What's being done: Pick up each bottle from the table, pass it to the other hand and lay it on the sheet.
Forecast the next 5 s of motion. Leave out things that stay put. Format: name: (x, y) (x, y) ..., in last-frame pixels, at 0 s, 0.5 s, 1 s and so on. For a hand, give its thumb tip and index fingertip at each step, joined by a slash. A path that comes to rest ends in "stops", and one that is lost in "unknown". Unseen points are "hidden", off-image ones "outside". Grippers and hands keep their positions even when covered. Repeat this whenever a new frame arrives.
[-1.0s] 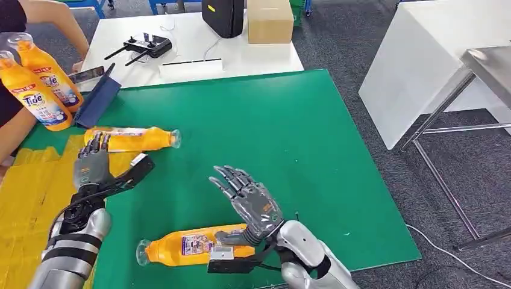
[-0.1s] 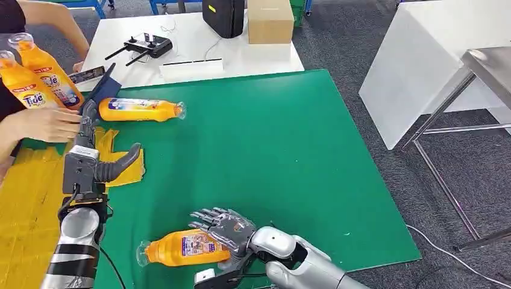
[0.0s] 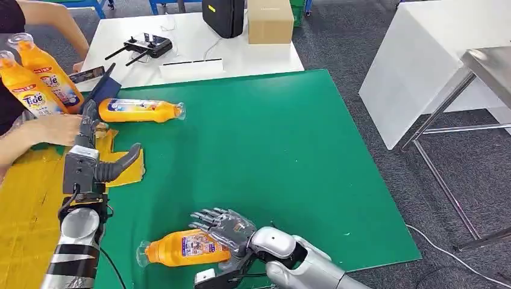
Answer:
orange detergent bottle: (200, 247) (198, 237) (206, 205) (244, 179) (281, 152) (296, 136) (245, 148) (215, 165) (184, 181) (163, 169) (142, 157)
orange detergent bottle: (140, 111) (139, 114) (139, 115) (133, 107) (129, 100) (135, 116) (135, 113) (121, 108) (107, 104) stops
left robot hand: (138, 145)/(91, 101) (135, 146)/(88, 101) (131, 159)/(85, 111) (142, 166)/(100, 114) (156, 176)/(122, 120) (188, 200)/(181, 134) (198, 200)/(201, 137) (194, 197)/(197, 134) (189, 194)/(194, 131) (170, 182)/(172, 128) (151, 171)/(150, 126)
right robot hand: (219, 264)/(189, 224) (215, 254)/(192, 217) (220, 225)/(199, 195) (253, 203)/(245, 169) (282, 180)/(291, 144) (284, 163)/(315, 131) (245, 175)/(264, 139) (223, 193)/(231, 154) (200, 210)/(199, 169) (220, 199)/(236, 158) (240, 189)/(273, 147)
human hand: (81, 116)/(101, 122) (107, 112)/(129, 120) (121, 106)/(132, 115) (110, 108)/(125, 118) (102, 113)/(123, 121) (105, 123)/(128, 128) (103, 121)/(126, 126) (80, 117)/(103, 125) (57, 113)/(81, 125) outside outside

